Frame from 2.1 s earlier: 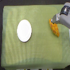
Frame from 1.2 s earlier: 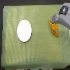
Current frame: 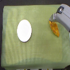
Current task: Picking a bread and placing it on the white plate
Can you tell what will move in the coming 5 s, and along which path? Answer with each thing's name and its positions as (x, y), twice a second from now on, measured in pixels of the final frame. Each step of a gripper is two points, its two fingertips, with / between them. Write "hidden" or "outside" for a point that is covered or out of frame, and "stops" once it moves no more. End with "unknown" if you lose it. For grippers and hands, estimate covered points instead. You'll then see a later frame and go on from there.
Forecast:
golden bread loaf: (54, 28) (54, 28) (54, 28) (54, 28) (54, 28) (54, 28) (54, 27) (55, 26) (53, 25) (49, 22) (44, 19)
grey robot gripper: (52, 22)/(59, 23) (51, 23)/(58, 24) (50, 25)/(58, 25) (50, 25)/(57, 26) (50, 25)/(57, 26) (51, 25)/(56, 25) (51, 25)/(55, 25) (52, 24)/(56, 24) (51, 22)/(54, 22) (46, 19)/(50, 19) (42, 16)/(46, 16)

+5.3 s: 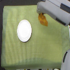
golden bread loaf: (42, 17) (27, 24) (22, 28) (22, 28) (23, 24) (23, 24) stops
grey robot gripper: (40, 14)/(43, 14) (24, 20)/(28, 21) (19, 24)/(23, 25) (19, 26)/(23, 26) (17, 25)/(25, 26) (18, 24)/(26, 24) (20, 19)/(30, 20) (28, 15)/(38, 16) (40, 20)/(50, 21) (48, 23)/(58, 24) (51, 21)/(61, 22)

